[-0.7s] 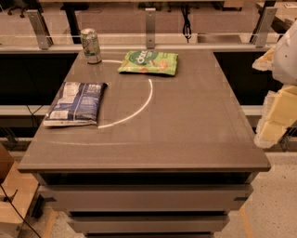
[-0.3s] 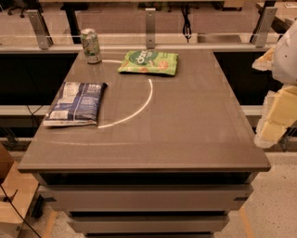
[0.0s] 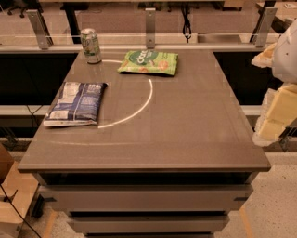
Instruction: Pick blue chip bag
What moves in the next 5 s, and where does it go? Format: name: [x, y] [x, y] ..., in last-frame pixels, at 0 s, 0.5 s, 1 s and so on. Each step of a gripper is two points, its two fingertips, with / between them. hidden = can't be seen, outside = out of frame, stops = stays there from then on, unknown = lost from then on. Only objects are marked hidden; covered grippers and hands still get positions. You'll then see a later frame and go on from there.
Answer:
robot gripper: [258, 142]/[252, 62] [233, 130]/[228, 54] [199, 125]/[192, 55] [192, 124]/[189, 56] [172, 122]/[172, 59] [144, 119]/[149, 63] [116, 117]/[126, 66] [105, 118]/[118, 68] [90, 120]/[103, 72] [75, 122]/[88, 78] [65, 126]/[77, 87]

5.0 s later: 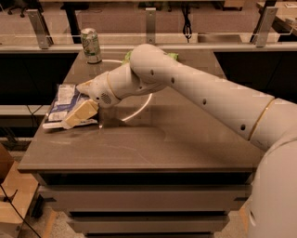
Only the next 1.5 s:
blue chip bag: [74, 106] [76, 101] [77, 95] [78, 92]
robot gripper: [65, 126]/[77, 87] [69, 111]/[77, 85] [72, 97]/[77, 82] [75, 87]/[77, 80]

